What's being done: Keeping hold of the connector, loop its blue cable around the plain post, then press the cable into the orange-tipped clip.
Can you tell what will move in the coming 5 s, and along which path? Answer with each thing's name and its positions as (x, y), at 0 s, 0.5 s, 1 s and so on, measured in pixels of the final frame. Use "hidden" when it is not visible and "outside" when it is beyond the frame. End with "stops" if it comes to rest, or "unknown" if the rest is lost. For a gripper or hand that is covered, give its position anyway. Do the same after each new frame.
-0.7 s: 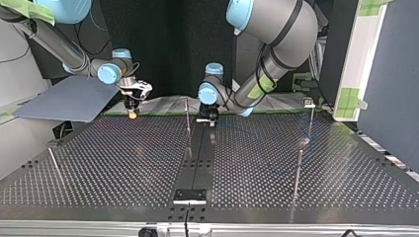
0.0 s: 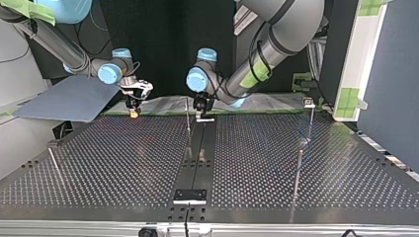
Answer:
thin blue cable: (239, 126) (239, 122) (237, 118) stops
robot's left gripper: (199, 115) (206, 103) (192, 92) (188, 90) (189, 91) (192, 91) (195, 90) (198, 88) (199, 88) (196, 86) (200, 78)

